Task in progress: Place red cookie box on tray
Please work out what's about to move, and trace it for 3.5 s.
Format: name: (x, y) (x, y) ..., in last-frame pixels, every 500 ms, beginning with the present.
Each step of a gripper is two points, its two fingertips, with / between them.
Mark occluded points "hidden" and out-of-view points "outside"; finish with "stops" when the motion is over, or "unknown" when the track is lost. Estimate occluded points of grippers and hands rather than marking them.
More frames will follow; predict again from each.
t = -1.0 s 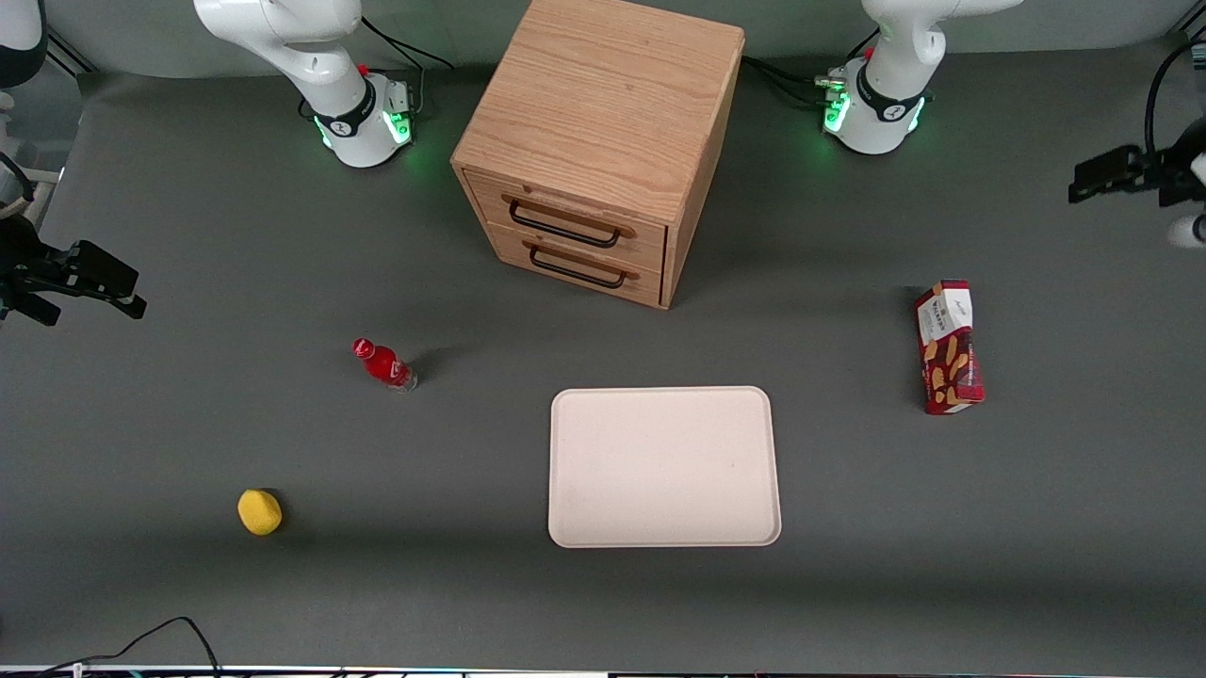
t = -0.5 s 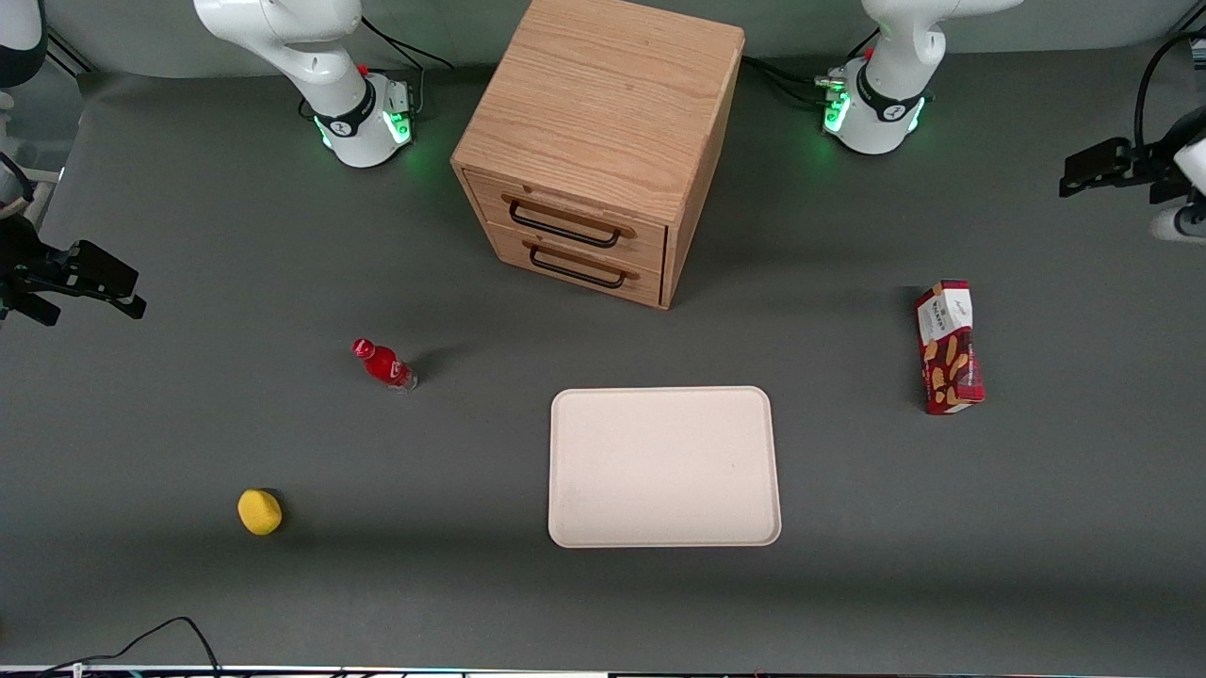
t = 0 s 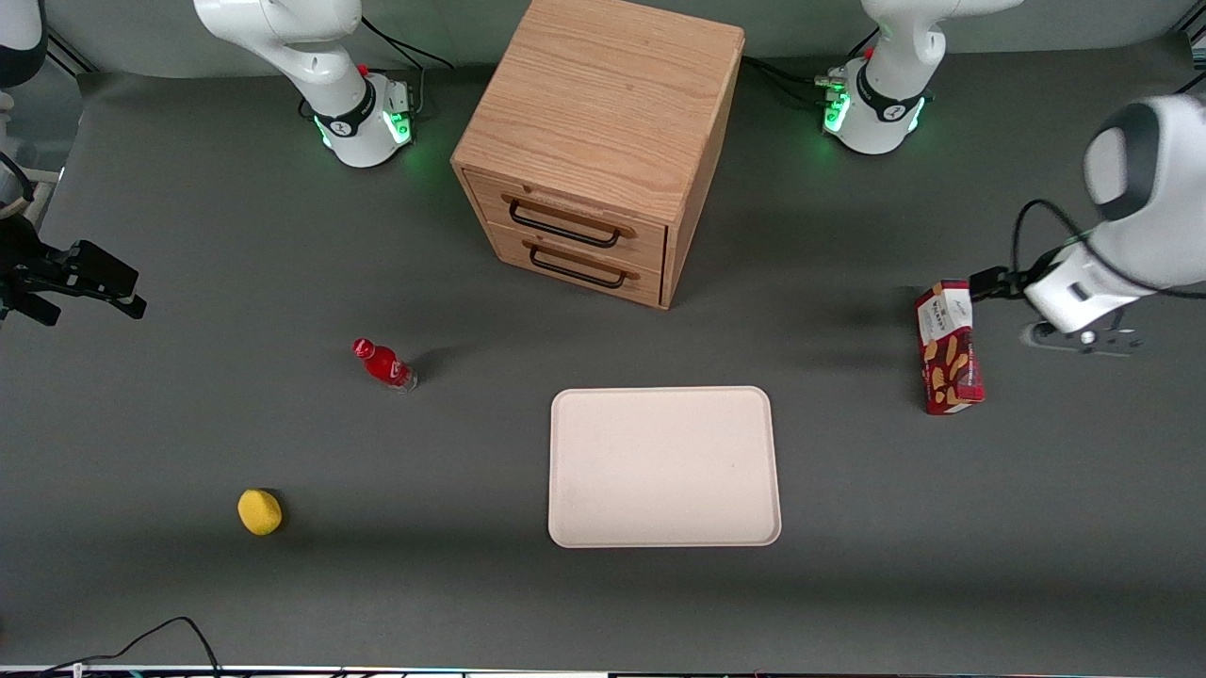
red cookie box: (950, 347) (950, 347) (977, 334) (1006, 322) (877, 376) (765, 451) stops
right gripper: (970, 277)/(970, 296) (932, 322)/(938, 339) (964, 316)/(968, 335) (999, 307)/(1001, 329) (863, 366)/(870, 385) (748, 442)/(756, 459) (753, 443)/(759, 463) (920, 322)/(921, 342)

